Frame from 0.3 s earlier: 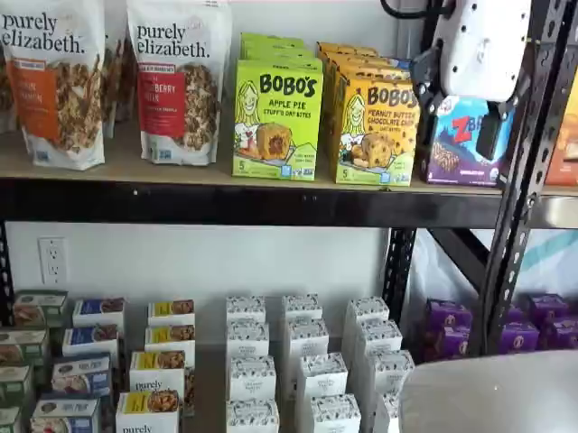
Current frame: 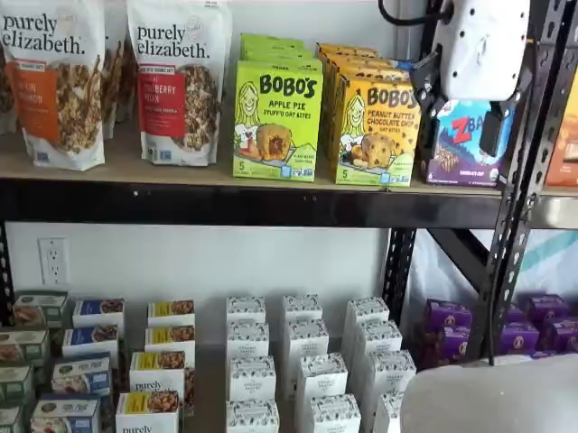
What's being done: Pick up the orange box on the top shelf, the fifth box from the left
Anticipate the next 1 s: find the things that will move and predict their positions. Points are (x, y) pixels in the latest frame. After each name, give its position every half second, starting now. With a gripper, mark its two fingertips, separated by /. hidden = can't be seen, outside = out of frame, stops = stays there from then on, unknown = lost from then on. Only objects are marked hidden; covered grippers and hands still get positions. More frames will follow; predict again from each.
gripper: (426, 157)/(490, 153) (418, 151)/(481, 151) (387, 132)/(443, 133)

